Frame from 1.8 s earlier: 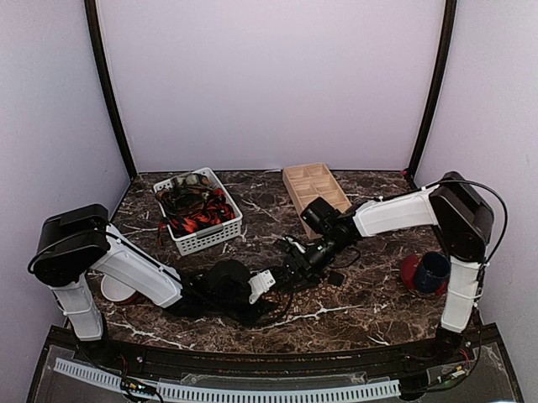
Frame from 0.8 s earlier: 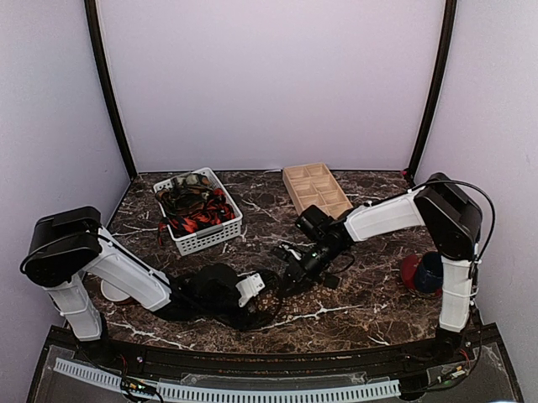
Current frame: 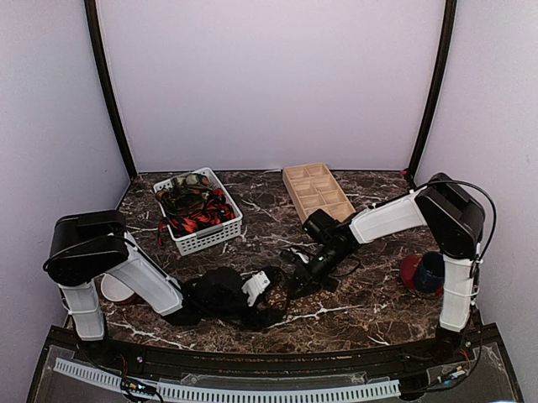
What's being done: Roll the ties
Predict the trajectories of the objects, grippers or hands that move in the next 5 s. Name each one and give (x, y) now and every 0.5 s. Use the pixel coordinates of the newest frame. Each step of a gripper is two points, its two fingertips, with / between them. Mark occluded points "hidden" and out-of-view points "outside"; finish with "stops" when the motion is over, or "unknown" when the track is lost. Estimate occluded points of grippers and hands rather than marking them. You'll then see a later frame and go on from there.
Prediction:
brown floral tie: (313, 295) (314, 295) (309, 293) (307, 294) (305, 296) (304, 296) (299, 296) (294, 296) stops
robot's left gripper: (272, 295)/(284, 314) (283, 296)/(289, 305) (279, 298)/(284, 308) (278, 297)/(284, 308) (275, 297)/(284, 320) (287, 292)/(298, 314) (268, 294)/(279, 319) (266, 291)/(279, 316) (267, 292)/(278, 318) (274, 291)/(281, 317) (279, 296)/(282, 307)
robot's right gripper: (290, 299)/(290, 299) (290, 298)/(292, 298) (287, 283)/(296, 286) (285, 293)/(286, 294) (301, 298)/(301, 298) (301, 298)/(302, 298) (293, 295)/(294, 295) (287, 296)/(288, 296) (285, 299)/(285, 299) stops

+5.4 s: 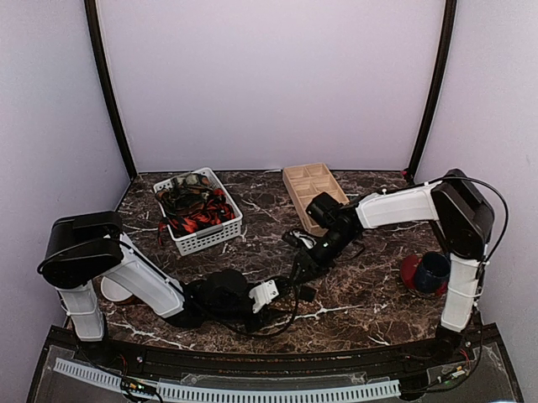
robot's right gripper: (290, 285)/(297, 284) (290, 293)/(298, 294) (290, 297)/(295, 297) (291, 296)/(296, 296) (279, 288)/(288, 291) (282, 300)/(282, 300) (289, 301)/(290, 301) (293, 301)/(294, 302) (296, 277)/(311, 283) (288, 288)/(299, 293) (282, 293)/(296, 295)

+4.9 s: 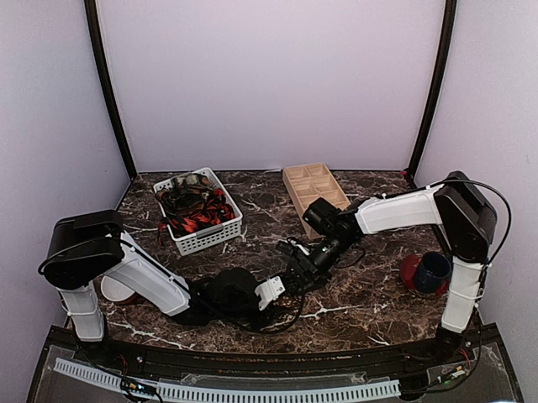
brown floral tie: (289, 297) (288, 297) (287, 298) (286, 298) (279, 302) (287, 297) (300, 279) (312, 238) (325, 205) (329, 206) (318, 216)
robot's left gripper: (284, 302)/(288, 311) (284, 302)/(288, 312) (284, 302)/(289, 312) (282, 299)/(290, 315) (267, 293)/(280, 319) (279, 296)/(288, 311) (269, 287)/(287, 317) (248, 270)/(271, 298) (241, 259)/(266, 285) stops
robot's right gripper: (282, 293)/(295, 295) (282, 291)/(299, 292) (282, 298)/(294, 298) (288, 298)/(289, 297) (287, 299)/(288, 299) (287, 297)/(288, 297) (296, 287)/(296, 287) (312, 231)/(313, 231) (338, 201)/(339, 201) (331, 201)/(331, 201) (322, 216)/(323, 216)

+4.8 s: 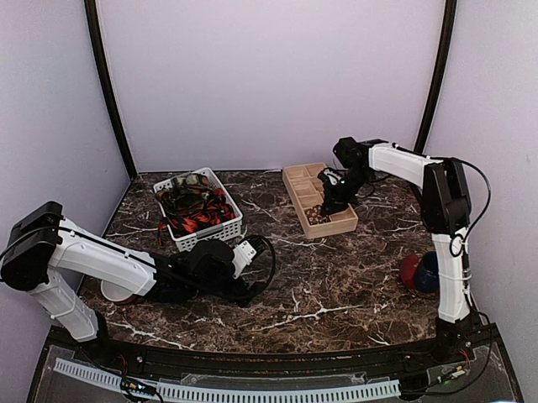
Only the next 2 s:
robot's left gripper: (240, 258)/(264, 285) (240, 257)/(264, 285) (241, 245)/(267, 270) (230, 189)/(258, 195) (225, 216)/(253, 216)
robot's right gripper: (323, 214)/(323, 214) (325, 216)/(326, 216) (322, 200)/(339, 204) (329, 169)/(353, 177) (318, 221)/(341, 228)

